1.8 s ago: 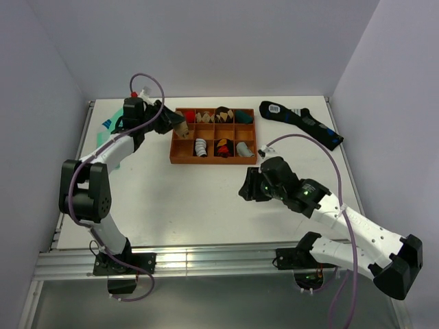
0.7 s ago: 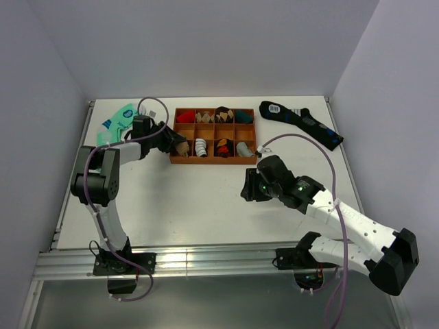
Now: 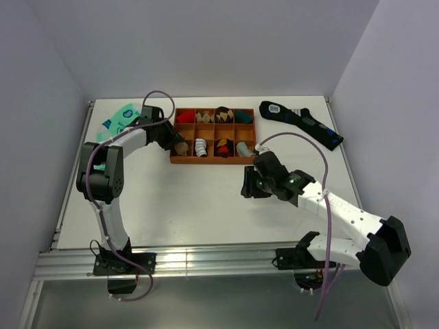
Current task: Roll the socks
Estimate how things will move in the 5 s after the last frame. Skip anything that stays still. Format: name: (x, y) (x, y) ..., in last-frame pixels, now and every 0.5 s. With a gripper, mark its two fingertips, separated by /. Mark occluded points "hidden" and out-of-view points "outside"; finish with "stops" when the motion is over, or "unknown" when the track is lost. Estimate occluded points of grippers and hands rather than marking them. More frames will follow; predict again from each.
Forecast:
robot's left gripper: (178, 145)/(183, 141) (178, 147)/(184, 143) (178, 148)/(184, 144) (178, 149)/(184, 146) (179, 152)/(185, 149) (182, 156)/(187, 152) (176, 160)/(181, 157) (174, 162)/(179, 159) stops
robot's right gripper: (242, 192)/(252, 192) (250, 154)/(259, 156) (254, 142)/(263, 145) (254, 148)/(259, 150) (255, 149)/(256, 149) (256, 149)/(256, 149) (252, 150)/(252, 150) stops

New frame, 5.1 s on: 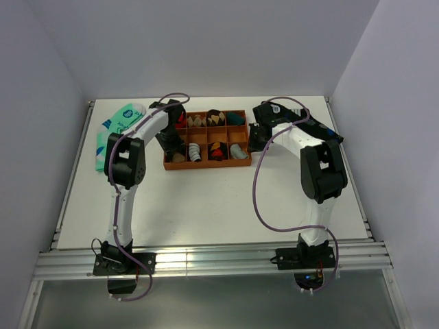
robot's left gripper: (172, 161)/(178, 158) (170, 161)/(181, 156) (168, 160)/(181, 154) (168, 159)/(181, 153) (171, 158)/(174, 156) (172, 158)/(175, 157) (169, 159)/(181, 155) (167, 158)/(182, 152) (166, 155)/(183, 149) (163, 151)/(181, 143) (160, 138)/(179, 128)

